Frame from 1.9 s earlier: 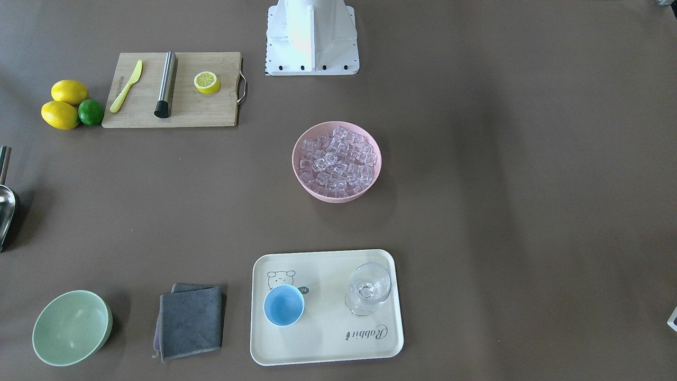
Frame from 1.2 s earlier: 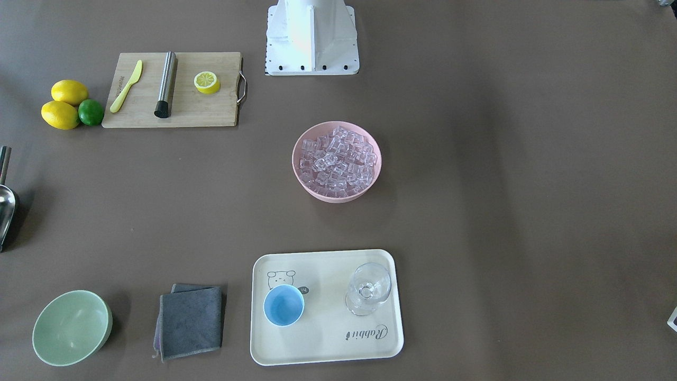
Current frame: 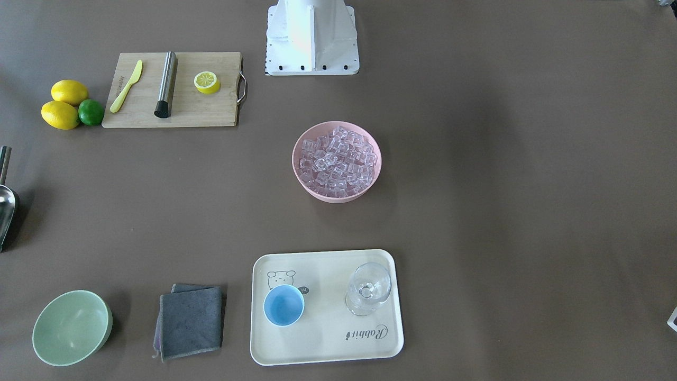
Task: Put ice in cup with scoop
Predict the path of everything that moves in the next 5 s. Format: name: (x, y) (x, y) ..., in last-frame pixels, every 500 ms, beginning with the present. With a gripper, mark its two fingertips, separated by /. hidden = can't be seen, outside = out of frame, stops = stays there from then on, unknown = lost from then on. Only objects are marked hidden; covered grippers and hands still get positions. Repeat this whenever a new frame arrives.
robot's left gripper: outside outside/(641, 149) (648, 162)/(608, 142) (562, 165)/(534, 133) (496, 163)/(481, 129) (447, 158)/(440, 124) (418, 156)/(415, 124) (402, 156)/(401, 125) (400, 158)/(398, 128) (405, 167)/(399, 136) (405, 172)/(396, 140)
robot's right gripper: outside outside outside outside (2, 155)/outside (11, 160)/outside (20, 161)/outside (21, 162)/outside (21, 162)/outside (20, 162)/(0, 163) (17, 162)/(8, 163)

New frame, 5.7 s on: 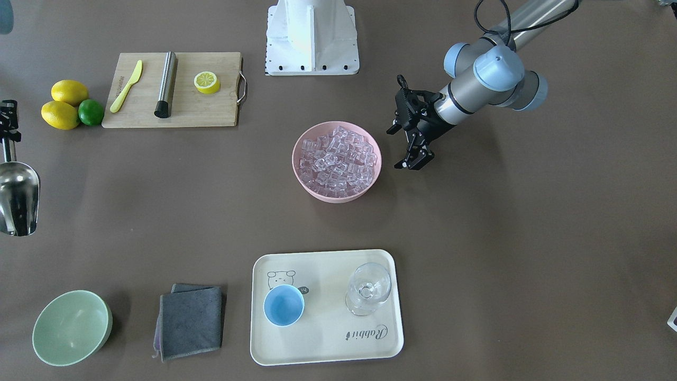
metal scoop: (16, 189) (22, 180) (28, 172) (56, 167) (89, 163) (122, 158) (165, 151) (209, 142) (243, 136) (261, 131) (273, 133)
robot's left gripper: (395, 170)/(387, 139) (389, 167)/(382, 136) (388, 167)/(381, 136) (388, 167)/(381, 136) (389, 168)/(381, 137) (390, 169)/(382, 138) (392, 174)/(384, 143) (386, 179)/(379, 148) stops
robot's right gripper: (20, 139)/(10, 141) (8, 129)/outside (0, 122)/outside (6, 126)/outside (14, 124)/(4, 131) (59, 129)/(51, 136) (115, 130)/(109, 138) (155, 115)/(150, 123) (188, 109)/(185, 118) (206, 100)/(203, 109) (229, 104)/(227, 113)

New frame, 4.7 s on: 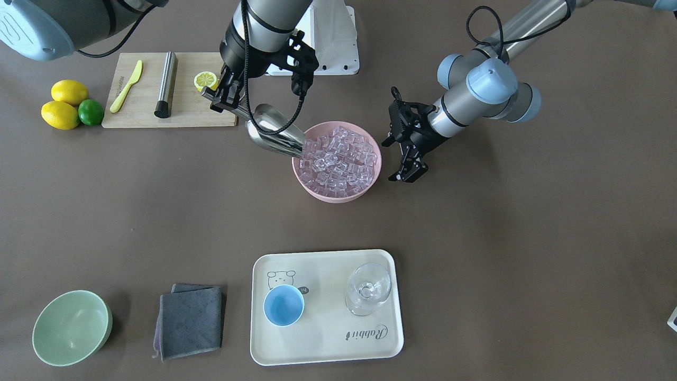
metal scoop: (270, 129) (277, 137) (284, 144) (291, 150) (297, 153) (303, 155) (308, 157) (313, 158) (318, 158) (323, 158) (326, 151)
small cluster of clear ice cubes: (334, 166) (334, 166) (334, 166) (335, 166) (337, 168) (340, 168) (343, 168) (347, 167) (353, 164) (358, 161) (360, 154)
robot's right gripper: (219, 100)/(217, 109) (233, 111)/(232, 119) (239, 119)/(238, 128) (245, 127)/(244, 135) (253, 134)/(252, 142) (259, 136)/(258, 144) (267, 144)/(266, 152) (263, 151)/(262, 158) (268, 156)/(268, 164) (274, 157)/(274, 164) (277, 151)/(276, 158)

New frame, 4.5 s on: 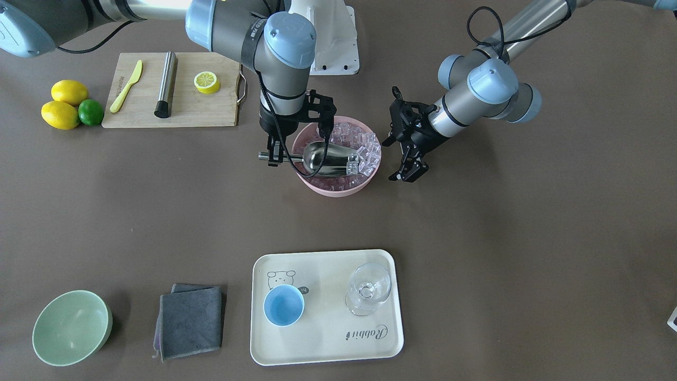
metal scoop: (323, 159) (326, 152) (326, 148) (320, 149) (286, 171) (244, 200) (217, 231) (224, 268) (233, 287) (240, 282) (242, 276)
small cluster of clear ice cubes: (358, 162) (360, 154) (359, 150) (350, 152) (314, 180) (268, 216) (239, 253) (246, 290) (253, 308) (259, 301) (261, 292)
robot's left gripper: (390, 182)/(382, 151) (390, 182)/(383, 151) (391, 182)/(383, 151) (390, 182)/(383, 151) (390, 182)/(383, 151) (391, 182)/(383, 151) (406, 171)/(396, 140) (448, 164)/(432, 133) (530, 160)/(503, 130) (610, 142)/(573, 118) outside/(646, 122)
robot's right gripper: (273, 157)/(273, 164) (277, 152)/(276, 159) (275, 145)/(275, 153) (267, 148)/(266, 156) (246, 146)/(243, 154) (194, 162)/(188, 170) (176, 187)/(167, 194) (188, 219)/(179, 226) (189, 232)/(180, 240) (186, 231)/(177, 240) (182, 230)/(174, 239)

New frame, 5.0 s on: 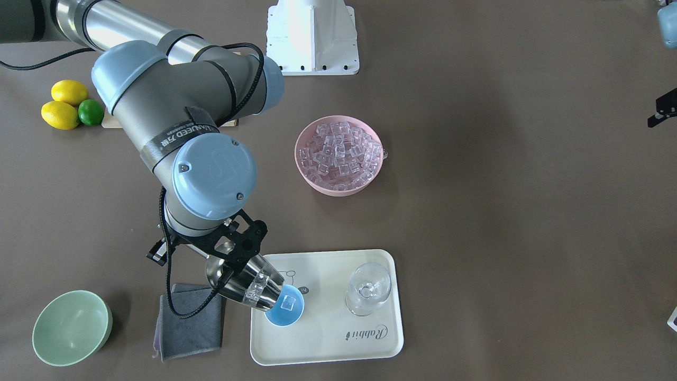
metal scoop: (242, 276) (238, 276) (234, 276) (231, 279) (183, 263) (85, 227) (22, 212) hidden hidden hidden hidden
small cluster of clear ice cubes: (261, 292) (264, 291) (270, 295) (281, 304) (287, 309) stops
robot's left gripper: outside/(646, 122) outside outside outside stops
robot's right gripper: (182, 230)/(174, 239) (180, 232)/(173, 242) (174, 236)/(167, 246) (175, 239)/(168, 250) (140, 226)/(132, 236) (64, 172)/(52, 180) (8, 150)/outside outside outside outside (7, 175)/outside

